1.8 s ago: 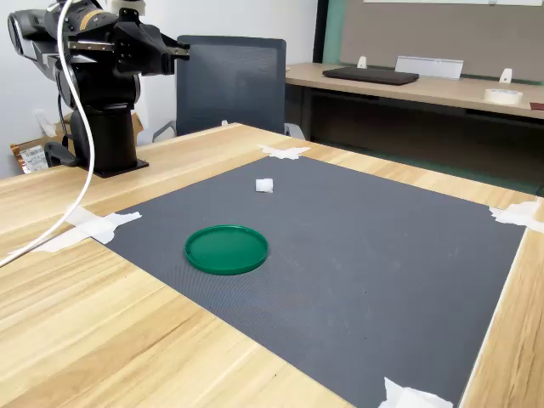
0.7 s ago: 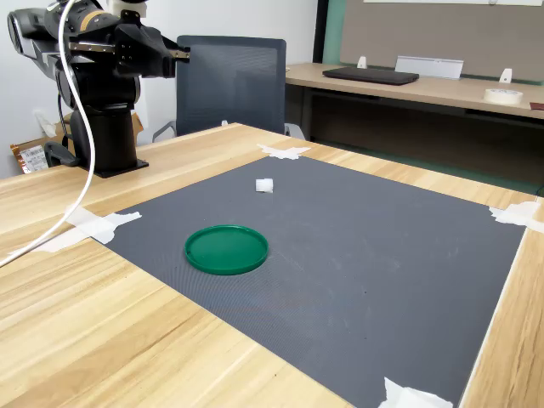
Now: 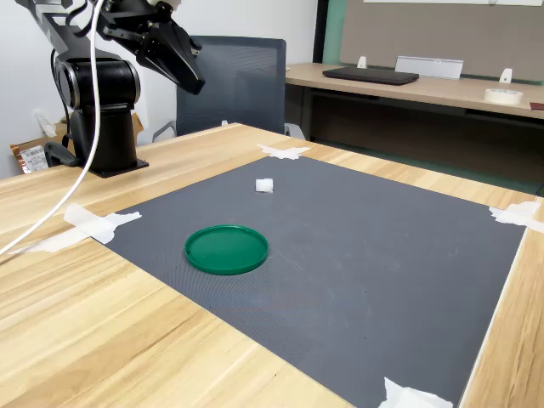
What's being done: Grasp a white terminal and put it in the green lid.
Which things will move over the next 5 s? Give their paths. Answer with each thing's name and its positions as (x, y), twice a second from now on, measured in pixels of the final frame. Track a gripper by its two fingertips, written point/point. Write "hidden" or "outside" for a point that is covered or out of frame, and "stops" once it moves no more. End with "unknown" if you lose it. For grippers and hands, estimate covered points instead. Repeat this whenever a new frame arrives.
gripper: (197, 90)/(197, 90) (203, 92)/(203, 92) (216, 74)/(216, 74) (248, 58)/(248, 58) (248, 78)/(250, 78) (264, 70)/(273, 72) (275, 67)/(283, 72) (284, 96)/(296, 101) (281, 114)/(292, 122) (258, 134)/(268, 144) (254, 147)/(264, 155)

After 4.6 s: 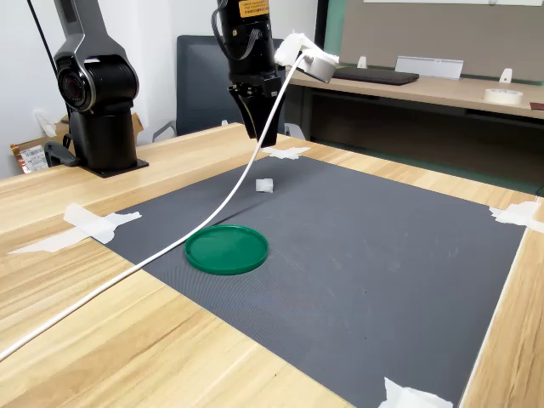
white terminal block: (264, 185) (264, 185) (264, 185) (264, 185) (264, 185) (264, 185) (264, 185) (264, 185) hidden hidden (273, 144)
gripper: (258, 134)/(268, 145) (254, 148)/(265, 156) (257, 155)/(268, 166) (258, 164)/(266, 176) (260, 165)/(266, 177) (265, 167)/(270, 180) (265, 170)/(269, 183) (261, 176)/(265, 191) (260, 177)/(264, 189) (273, 164)/(277, 172) (273, 144)/(277, 150)

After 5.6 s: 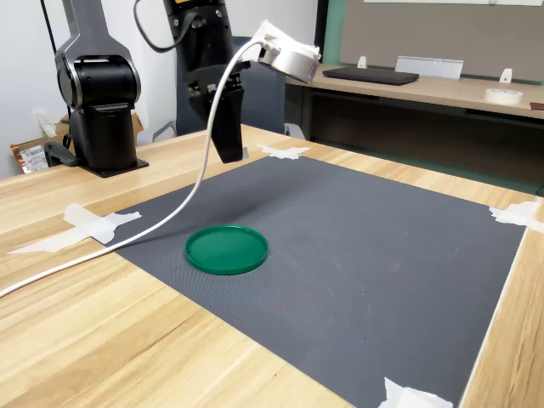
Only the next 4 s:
white terminal block: (237, 154) (229, 183) (221, 212) (216, 233) (218, 242) stops
gripper: (234, 153)/(234, 159) (206, 179)/(200, 185) (222, 203)/(215, 218) (210, 223)/(205, 241) (216, 218)/(210, 244) (275, 157)/(266, 161) outside outside (189, 38)/(189, 38)

